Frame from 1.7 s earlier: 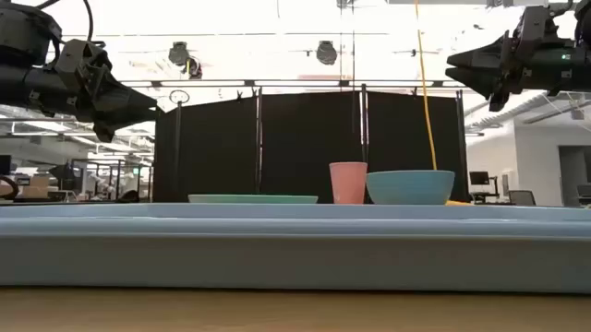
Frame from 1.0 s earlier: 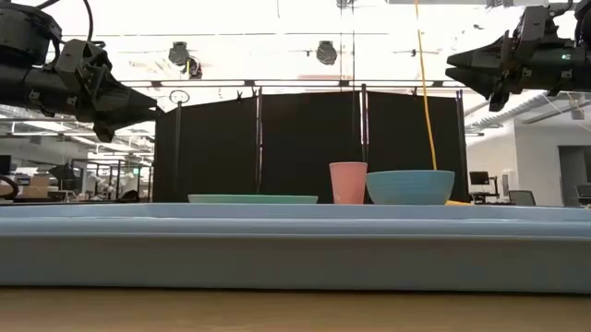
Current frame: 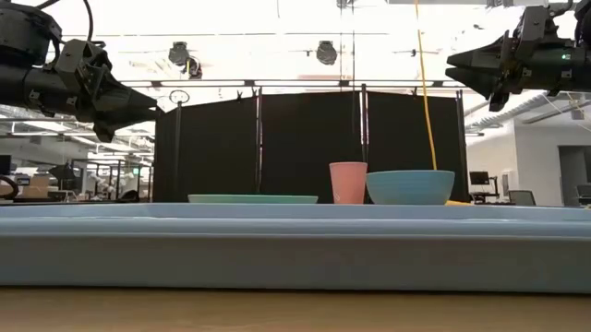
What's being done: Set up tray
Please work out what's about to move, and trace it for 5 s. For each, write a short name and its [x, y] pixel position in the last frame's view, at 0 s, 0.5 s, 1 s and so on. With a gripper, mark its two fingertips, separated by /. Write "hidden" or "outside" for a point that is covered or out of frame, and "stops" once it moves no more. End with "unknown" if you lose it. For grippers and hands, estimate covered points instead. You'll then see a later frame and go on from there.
robot's right gripper: [448, 73]/[448, 82] [448, 73]/[448, 82] [448, 73]/[448, 82] [448, 73]/[448, 82] [449, 68]/[449, 77] [437, 58]/[443, 65] [380, 109]/[387, 109] [367, 142]/[374, 141] [369, 153]/[376, 152] [369, 160]/[376, 160] [366, 159]/[373, 158]

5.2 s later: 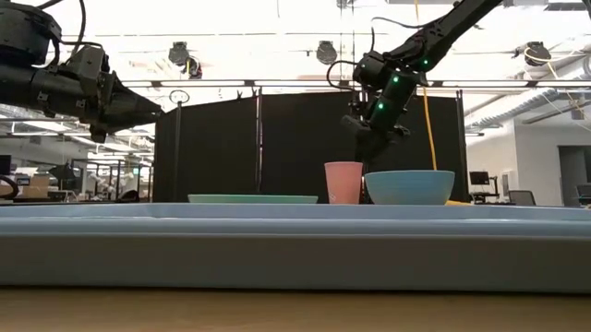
pink cup: [344, 184] [342, 184] [341, 184] [335, 170] [303, 143] [266, 122] [264, 125] [263, 127] [264, 130] [264, 132] [265, 136]
robot's left gripper: [166, 125]/[168, 116] [166, 125]/[168, 116] [166, 125]/[168, 116] [166, 125]/[168, 116] [169, 110]/[168, 96] [204, 67]/[207, 49] [235, 78]/[242, 63] [258, 103]/[266, 92] [263, 111]/[272, 102] [270, 105]/[271, 104] [266, 105]/[266, 105]
robot's right gripper: [363, 155]/[370, 155] [357, 156]/[365, 157] [357, 160]/[364, 161] [354, 170]/[354, 170] [309, 121]/[309, 121] [279, 118]/[279, 118] stops

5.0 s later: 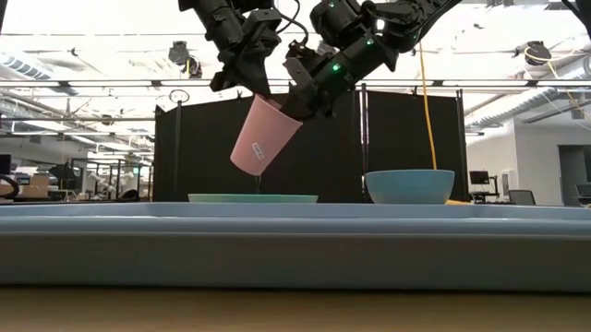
pink cup: [265, 136] [264, 128] [264, 123] [270, 126] [262, 129] [245, 136] [215, 147] [186, 159] [175, 165] [177, 169] [179, 172]
robot's left gripper: [266, 105]/[266, 105] [267, 102]/[271, 94] [265, 106]/[273, 91] [271, 99]/[272, 96] [267, 102]/[267, 101] [248, 113]/[248, 112] [225, 117]/[225, 117] [193, 125]/[193, 125] [185, 148]/[185, 148] [191, 149]/[192, 144] [202, 121]/[202, 111]
robot's right gripper: [276, 120]/[276, 120] [275, 110]/[275, 110] [275, 105]/[275, 105] [280, 106]/[280, 106] [277, 103]/[278, 103] [280, 44]/[282, 45] [315, 12]/[317, 15] [341, 9]/[342, 12] [342, 14]/[344, 15] stops

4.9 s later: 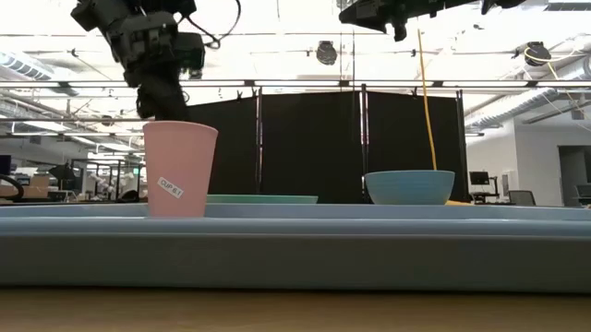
pink cup: [179, 172] [179, 172] [179, 172] [179, 172] [179, 172] [179, 172] [179, 172] [170, 170] [165, 170] stops
green plate: [253, 201] [253, 201] [253, 201] [253, 201] [253, 201] [253, 201] [252, 201] [252, 192] [252, 92] [216, 18] [209, 28]
light blue tray: [295, 246] [295, 246] [295, 246] [295, 246] [295, 246] [295, 246] [295, 246] [295, 259] [295, 265] stops
robot's left gripper: [199, 130]/[199, 121] [193, 137]/[199, 129] [206, 177]/[214, 170] [211, 172]/[217, 165] [210, 173]/[217, 165] [197, 188]/[206, 183] [198, 209]/[207, 205] [206, 201]/[207, 201] [224, 130]/[225, 130] [227, 55]/[227, 54] [223, 100]/[223, 98]
robot's right gripper: [342, 17]/[343, 18] [342, 20]/[343, 22] [345, 35]/[346, 36] [428, 30]/[429, 32] [445, 81]/[445, 81] stops

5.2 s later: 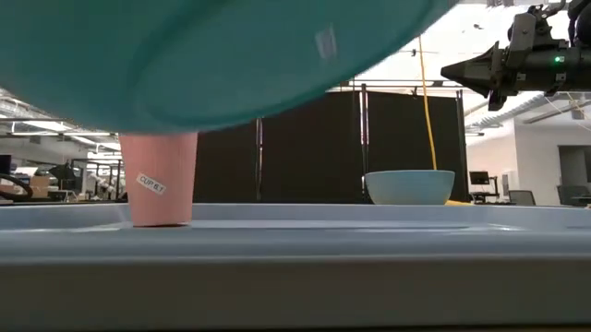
pink cup: [159, 170] [146, 171] [150, 171] stops
green plate: [214, 39] [242, 70] [257, 57] [271, 45] [314, 130] [278, 183] [244, 191] [243, 191] [242, 191] [242, 191] [236, 191]
robot's left gripper: [223, 125]/[223, 124] [216, 156]/[216, 155] [232, 144]/[232, 143] [249, 102]/[249, 101] [271, 157]/[271, 157] [252, 164]/[252, 163] [240, 168]/[240, 164] [250, 157]/[249, 151] [263, 142]/[263, 142] [256, 189]/[256, 189] [207, 221]/[207, 221]

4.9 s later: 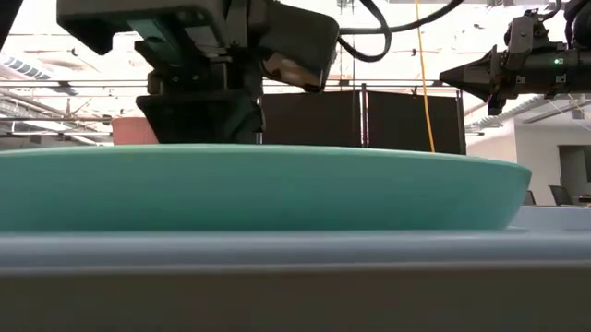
green plate: [242, 191] [214, 192] [187, 192] [172, 194] stops
robot's left gripper: [222, 219]/[222, 219] [184, 237]/[184, 237] [154, 244]/[154, 244] [151, 234]/[149, 235] [248, 114]/[246, 114] [249, 30]/[248, 26] [213, 55]/[212, 51] [215, 72]/[214, 69] [212, 85]/[211, 83] stops
robot's right gripper: [443, 88]/[443, 88] [443, 88]/[443, 88] [443, 88]/[443, 88] [443, 88]/[443, 88] [443, 90]/[443, 91] [442, 96]/[442, 96] [445, 88]/[445, 88] [430, 131]/[430, 131] [439, 151]/[447, 152] [444, 169]/[453, 169] [434, 175]/[440, 177]

